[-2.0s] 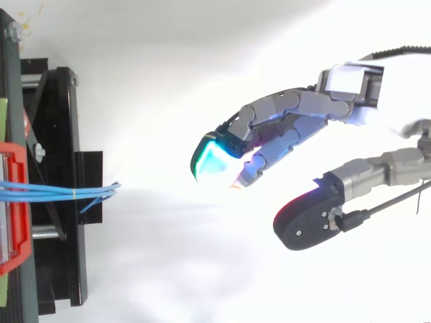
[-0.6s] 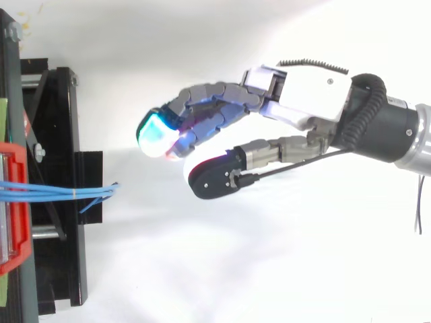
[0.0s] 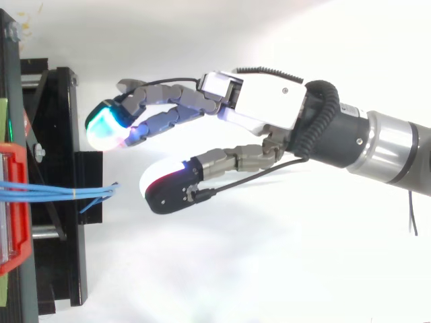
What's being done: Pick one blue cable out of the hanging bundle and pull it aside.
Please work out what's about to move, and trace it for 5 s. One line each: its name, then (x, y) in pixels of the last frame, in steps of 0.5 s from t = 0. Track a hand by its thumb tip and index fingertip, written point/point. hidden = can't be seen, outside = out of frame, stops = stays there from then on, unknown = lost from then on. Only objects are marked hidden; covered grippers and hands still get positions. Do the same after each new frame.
blue cable: (67, 191) (67, 191) (69, 195) (71, 199) (73, 202) (74, 205) (75, 206) (76, 201) (81, 193) (90, 185) (99, 177)
robot hand: (142, 190)/(100, 147) (126, 223)/(76, 174) (123, 248)/(78, 203) (115, 247)/(80, 215) (106, 246)/(81, 228) (100, 246)/(82, 239) (99, 252)/(83, 246) (96, 249)/(81, 243) (91, 236)/(83, 230) (87, 221)/(87, 215) (82, 206)/(91, 201)

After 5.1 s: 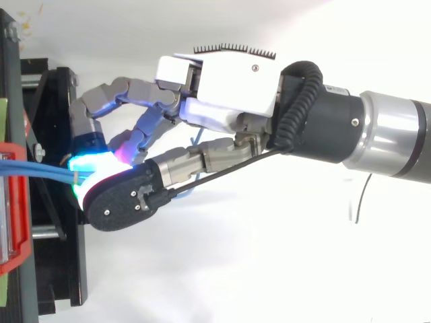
blue cable: (101, 176) (92, 171) (87, 169) (89, 165) (97, 162) (102, 161) (98, 164) (94, 161) (96, 161) (96, 150) (96, 144)
robot hand: (82, 203)/(92, 198) (96, 221)/(92, 203) (99, 221)/(89, 206) (84, 200)/(90, 201) (93, 215)/(94, 196) (98, 211)/(93, 197) (88, 183)/(88, 203) (82, 178)/(92, 200) (92, 194)/(98, 193) (108, 205)/(97, 187) (90, 167)/(94, 183)

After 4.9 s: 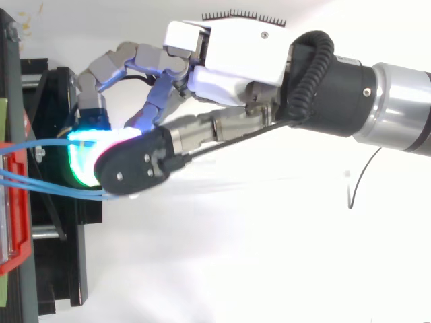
blue cable: (96, 145) (96, 143) (95, 142) (94, 140) (95, 137) (101, 134) (111, 136) (122, 137) (134, 140) (149, 145) (165, 150)
robot hand: (91, 168)/(94, 184) (88, 162)/(94, 180) (86, 156)/(94, 175) (84, 152)/(95, 172) (99, 148)/(109, 164) (127, 142)/(136, 155) (147, 141)/(155, 152) (166, 140)/(173, 150) (185, 142)/(191, 148) (202, 147)/(207, 149) (219, 152)/(223, 150)

